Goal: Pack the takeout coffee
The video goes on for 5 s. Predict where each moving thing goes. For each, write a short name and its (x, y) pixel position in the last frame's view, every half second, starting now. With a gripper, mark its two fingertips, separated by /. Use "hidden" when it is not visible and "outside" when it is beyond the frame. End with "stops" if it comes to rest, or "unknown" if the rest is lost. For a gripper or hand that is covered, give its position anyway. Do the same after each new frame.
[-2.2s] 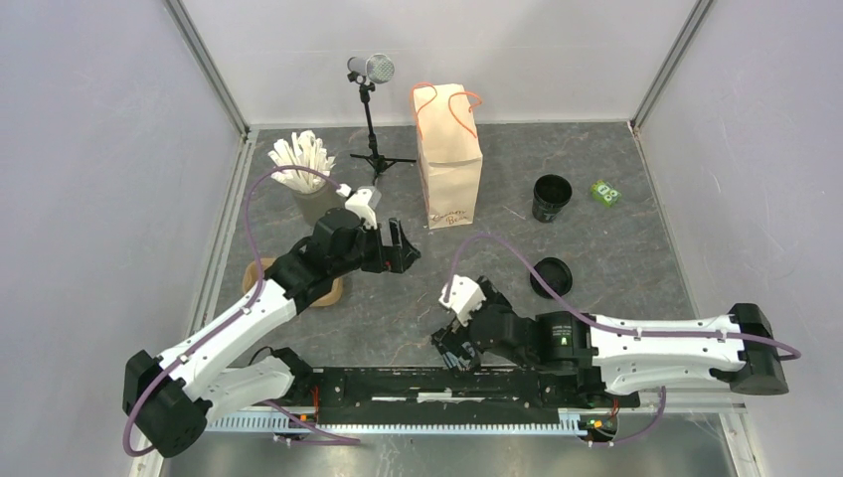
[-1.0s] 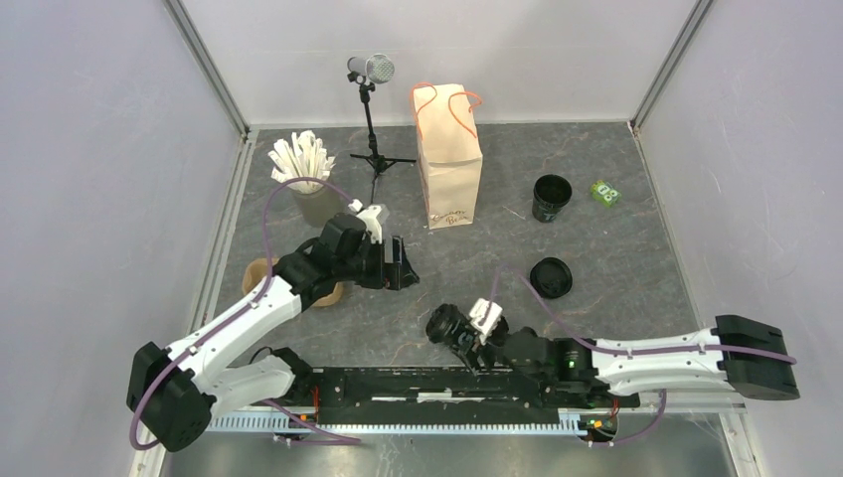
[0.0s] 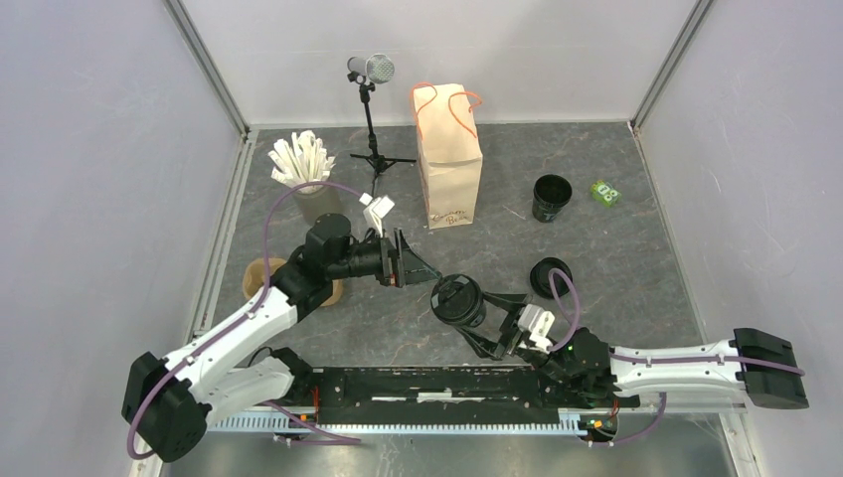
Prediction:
black lidded coffee cup: (458, 302) (456, 302) (457, 302) (446, 302) (401, 306) (358, 316) (341, 323) (342, 325) (341, 329) stops
robot's left gripper: (426, 272)/(441, 275) (426, 272)/(440, 276) (429, 280)/(442, 286) (432, 285)/(437, 287) (424, 283)/(434, 285) (376, 273)/(410, 277) (351, 277)/(389, 285) (288, 243)/(328, 233) (281, 249)/(317, 241) stops
robot's right gripper: (451, 324)/(470, 292) (449, 325)/(468, 293) (449, 323)/(468, 292) (448, 323)/(472, 289) (448, 321)/(472, 292) (442, 320)/(468, 292) (447, 326)/(472, 296) (375, 344)/(387, 315) (344, 339)/(358, 314) (349, 336)/(362, 317) (349, 338)/(356, 327)

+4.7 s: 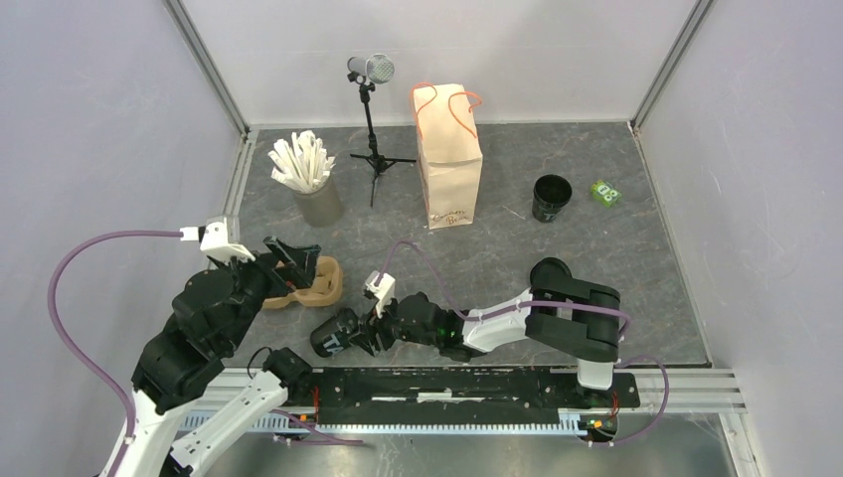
black lidded coffee cup: (336, 333) (341, 336) (429, 293) (516, 248) (528, 236) (527, 231) (527, 229) hidden (527, 229) stops
robot's left gripper: (281, 251)/(317, 244) (284, 254)/(321, 247) (298, 254)/(334, 249) (314, 257)/(351, 256) (314, 256)/(350, 259) (315, 257)/(351, 259) (315, 256)/(351, 259) (315, 256)/(352, 258) (313, 273)/(350, 264) (298, 282)/(332, 262) (289, 282)/(323, 260)
robot's right gripper: (349, 338)/(362, 320) (358, 338)/(363, 330) (419, 312)/(424, 304) (513, 258)/(518, 250) (523, 232)/(527, 224) (518, 237)/(522, 227) (518, 240)/(524, 223) (507, 240)/(523, 210) (482, 221)/(518, 196) (472, 135)/(503, 124) (450, 134)/(480, 120)

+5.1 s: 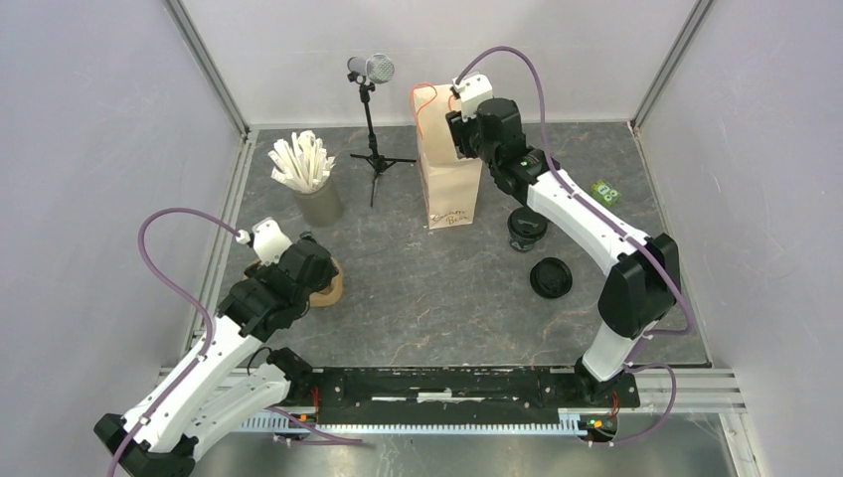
paper bag with orange handles: (448, 157) (444, 159) (465, 198) (455, 211) (448, 219) stops
robot's left gripper: (287, 282)/(321, 260) (286, 280)/(319, 257) (286, 274)/(320, 252) (281, 275)/(312, 251) (264, 282)/(284, 253) (273, 289)/(285, 264) (279, 287)/(285, 267) (286, 284)/(291, 268) (286, 289)/(291, 273) stops
robot's right gripper: (458, 133)/(478, 124) (471, 130)/(471, 130) (481, 179)/(481, 179) (474, 197)/(479, 196) (484, 219)/(519, 204) (489, 230)/(521, 209) (483, 237)/(513, 214) stops

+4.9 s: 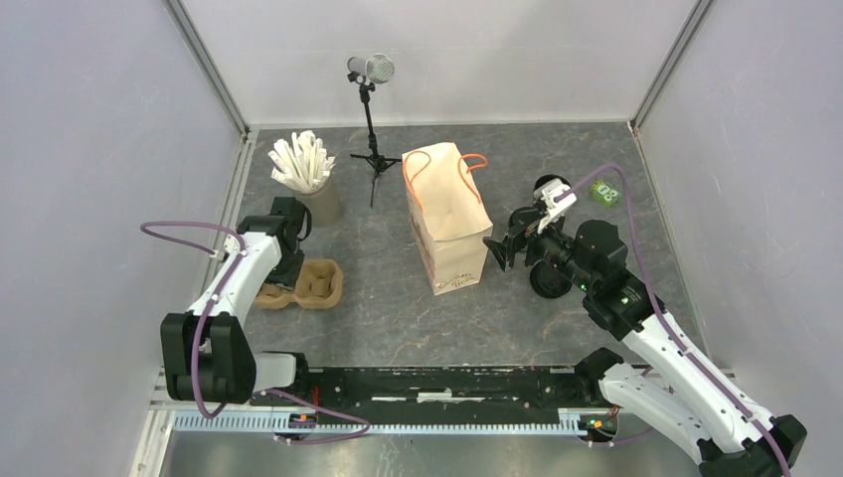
brown pulp cup carrier: (294, 282) (294, 279) (300, 268) (338, 229) (391, 195) (436, 170) (445, 165) (442, 170) (436, 178) (433, 184) (434, 191)
robot's left gripper: (286, 288)/(290, 275) (278, 284)/(283, 272) (293, 270)/(301, 258) (320, 224)/(328, 214) (392, 194)/(402, 188) (427, 171)/(437, 165) (445, 164)/(455, 159) (437, 170)/(448, 164) (426, 179)/(437, 173) (421, 183)/(431, 175) (421, 189)/(430, 180)
robot's right gripper: (485, 237)/(516, 214) (485, 237)/(517, 214) (485, 232)/(517, 210) (469, 202)/(502, 178) (463, 196)/(495, 174) (473, 186)/(486, 178) (478, 186)/(482, 183) (477, 186)/(481, 184) stops

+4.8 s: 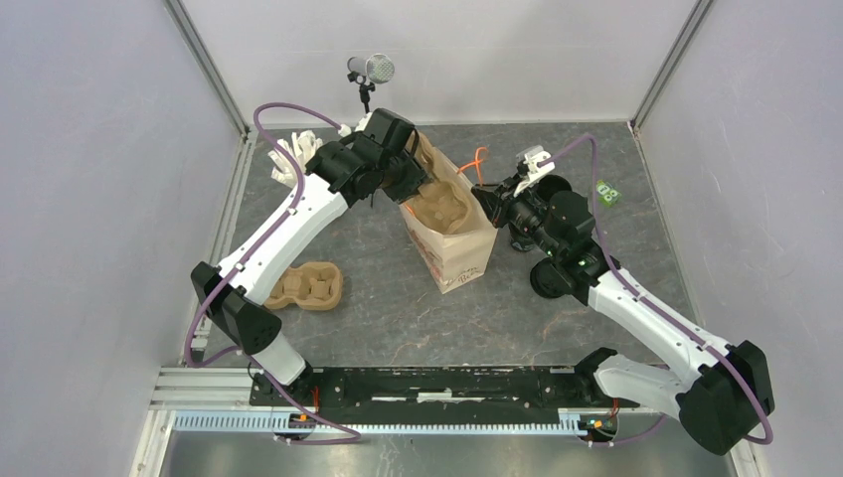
brown pulp cup carrier: (433, 190) (435, 195) (436, 201) (435, 208) (431, 218) (425, 224) (428, 225) (432, 225) (435, 224) (436, 225) (435, 232)
robot's left gripper: (419, 189)/(429, 180) (422, 194)/(431, 184) (424, 202)/(433, 192) (427, 207)/(436, 197) (423, 220)/(440, 202) (418, 215)/(440, 195) (420, 194)/(453, 171) (435, 165)/(468, 151) (404, 169)/(436, 166) (379, 158)/(417, 170) (384, 123)/(420, 132)
robot's right gripper: (473, 187)/(476, 186) (473, 187)/(475, 186) (473, 188)/(476, 186) (473, 188)/(476, 187) (472, 189)/(475, 187) (472, 189)/(475, 187) (470, 192)/(475, 188) (464, 198)/(488, 184) (466, 202)/(494, 183) (484, 223)/(517, 199) (486, 251)/(513, 231)

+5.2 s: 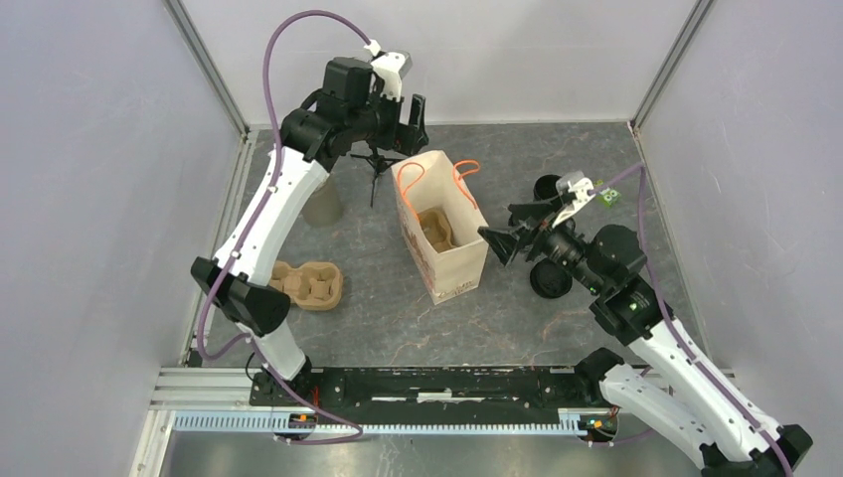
paper bag with orange handles: (441, 227) (441, 227) (439, 229) (441, 231) (434, 242) (432, 244) (432, 244) (432, 244) (433, 244) (435, 249) (436, 252)
brown pulp cup carrier: (436, 235) (436, 235) (433, 236) (437, 241) (432, 253) (430, 259) (429, 260) (429, 260) (429, 260) hidden hidden
robot's left gripper: (393, 128)/(426, 140) (407, 132)/(432, 147) (409, 163)/(433, 178) (411, 170)/(412, 170) (386, 201)/(386, 201) (372, 204)/(392, 202) (358, 200)/(390, 200) (362, 190)/(390, 192) (387, 200)/(393, 200) (393, 212)/(398, 211) (378, 218)/(402, 213)
robot's right gripper: (480, 226)/(509, 206) (492, 195)/(525, 183) (498, 203)/(533, 192) (506, 211)/(539, 204) (511, 217)/(548, 215) (515, 218)/(554, 213) (514, 226)/(552, 220) (514, 219)/(551, 212) stops

